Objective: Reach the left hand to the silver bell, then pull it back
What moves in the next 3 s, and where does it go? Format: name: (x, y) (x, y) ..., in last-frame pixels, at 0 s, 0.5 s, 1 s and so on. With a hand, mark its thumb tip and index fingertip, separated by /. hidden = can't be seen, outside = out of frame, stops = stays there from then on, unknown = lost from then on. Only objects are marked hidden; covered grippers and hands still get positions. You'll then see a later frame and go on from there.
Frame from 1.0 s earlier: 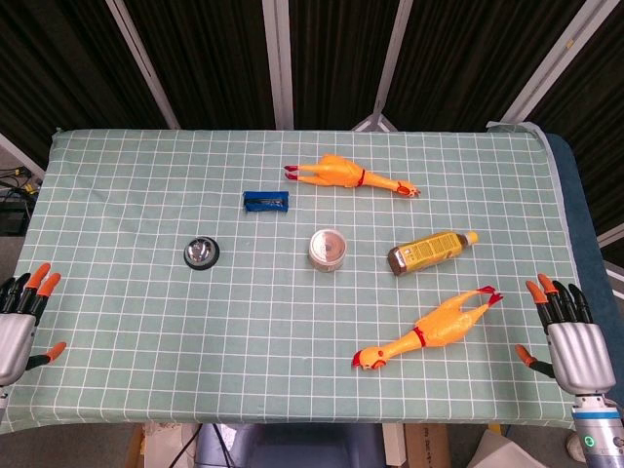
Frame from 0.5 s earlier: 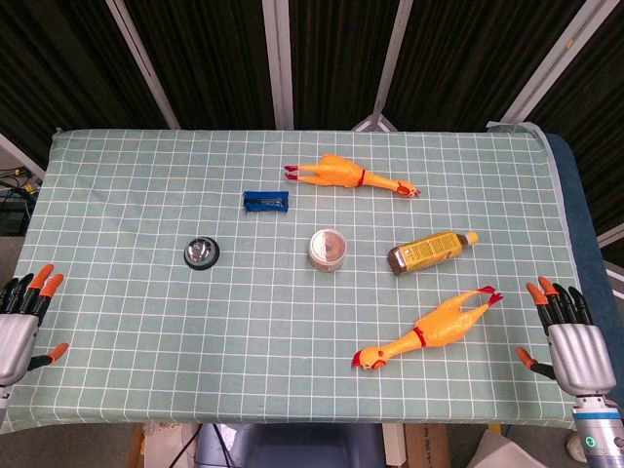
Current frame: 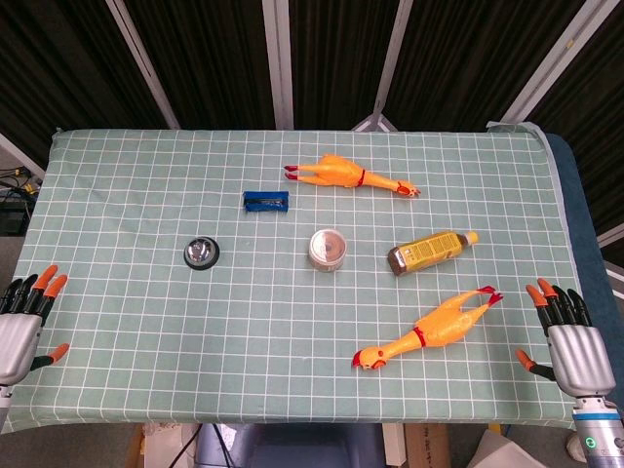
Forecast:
left hand: (67, 345)/(65, 277) (114, 299)/(128, 249) (169, 275)/(184, 229) (187, 273)/(202, 229) (188, 276)/(202, 233) (172, 277)/(183, 226) (101, 333)/(109, 265)

